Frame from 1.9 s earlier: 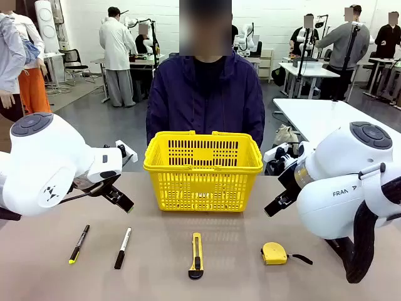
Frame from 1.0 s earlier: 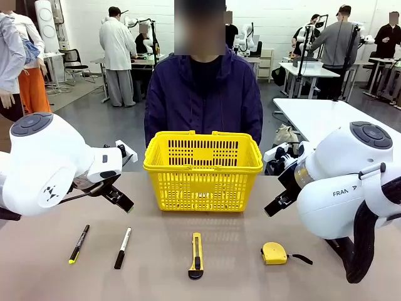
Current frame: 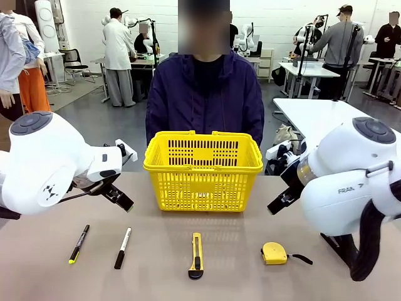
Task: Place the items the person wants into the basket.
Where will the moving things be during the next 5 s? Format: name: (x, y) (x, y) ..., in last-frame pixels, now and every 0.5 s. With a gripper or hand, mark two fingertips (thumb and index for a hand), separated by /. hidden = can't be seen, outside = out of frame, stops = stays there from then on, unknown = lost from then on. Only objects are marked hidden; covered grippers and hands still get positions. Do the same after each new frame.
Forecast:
hand on the right: outside outside outside outside outside outside outside outside outside (273, 127)/(280, 129) (271, 196)/(278, 216)
robot's left gripper: (130, 209)/(110, 195) (110, 182)/(89, 165) (97, 136)/(76, 117) (97, 136)/(75, 117) (65, 121)/(59, 121) outside outside outside stops
robot's right gripper: (291, 197)/(270, 211) (334, 166)/(308, 183) (365, 130)/(334, 151) (366, 130)/(335, 151) (378, 134)/(360, 145) outside outside outside stops

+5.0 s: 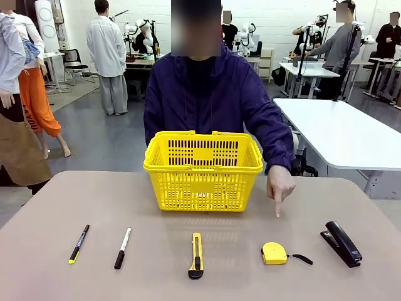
hand on the right: (271, 196)/(278, 216) (272, 194)/(280, 214) (272, 191)/(283, 211) (273, 189)/(285, 209) (275, 189)/(285, 208) (275, 190)/(285, 208) (276, 190)/(285, 209) outside outside outside outside
robot's right gripper: outside outside (383, 189)/(365, 189) (322, 212)/(288, 215) (316, 227)/(280, 232) (314, 226)/(279, 231) (306, 238)/(271, 242) (290, 253)/(257, 255) (286, 253)/(254, 256) (290, 250)/(258, 251) (286, 251)/(255, 252)

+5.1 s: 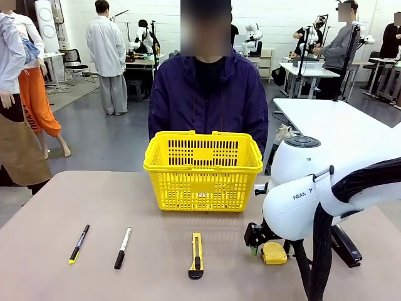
yellow tape measure: (274, 253) (274, 253) (274, 253) (274, 255) (275, 256) (298, 216) (280, 151) (245, 138) (229, 138) (229, 138) (225, 142)
robot's right gripper: (285, 252)/(254, 253) (284, 254)/(253, 255) (279, 256)/(258, 257) (276, 256)/(263, 256) (282, 256)/(261, 258) (307, 223)/(281, 227) (297, 148)/(270, 152) (246, 139)/(227, 141) (236, 140)/(217, 141) (236, 140)/(217, 142) (231, 144)/(214, 146)

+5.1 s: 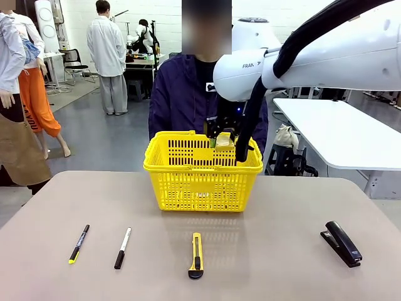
yellow tape measure: (224, 143) (216, 152) (208, 161) (206, 166) (204, 192) stops
robot's right gripper: (229, 145)/(212, 147) (215, 154)/(199, 156) (210, 163)/(195, 165) (213, 166)/(194, 169) (214, 163)/(192, 167) (218, 154)/(195, 157) (265, 132)/(237, 135) (313, 169)/(280, 170) (313, 177)/(281, 178) (314, 175)/(281, 176) (327, 165)/(299, 172)

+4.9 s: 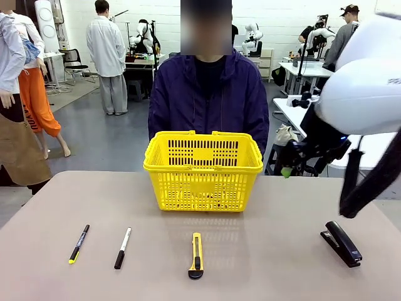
hand on the left: outside outside outside outside outside (125, 144)/(118, 149) (132, 190)/(125, 209) (127, 189)/(121, 210) (127, 189)/(121, 210) (128, 187)/(122, 208) (132, 184)/(125, 204)
robot's left gripper: outside outside outside outside outside outside outside outside outside (59, 176)/(45, 161) (91, 221)/(63, 207)
robot's right gripper: (318, 170)/(288, 175) (388, 142)/(384, 152) outside outside outside stops

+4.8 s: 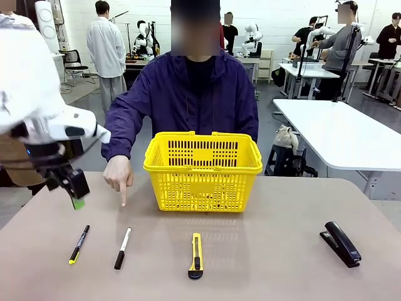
white marker with black cap: (123, 248) (123, 248) (123, 248) (123, 248) (123, 248) (123, 248) (123, 248) (123, 248) (123, 248) (120, 243) (103, 215)
hand on the left: (130, 185)/(123, 205) (135, 182)/(128, 202) (135, 181)/(128, 201) (135, 180)/(128, 200) (135, 179)/(127, 199) (135, 178)/(128, 199) (135, 178)/(128, 199) (136, 179)/(128, 199) (137, 179)/(129, 199) (137, 178)/(129, 199) outside
robot's left gripper: (80, 209)/(56, 193) (98, 214)/(68, 204) (99, 219)/(69, 207) (102, 222)/(72, 211) (124, 240)/(90, 235) (134, 254)/(100, 252) (138, 259)/(106, 257) (124, 260)/(122, 260) (123, 260)/(123, 260) (126, 261)/(120, 261) (115, 244)/(109, 243)

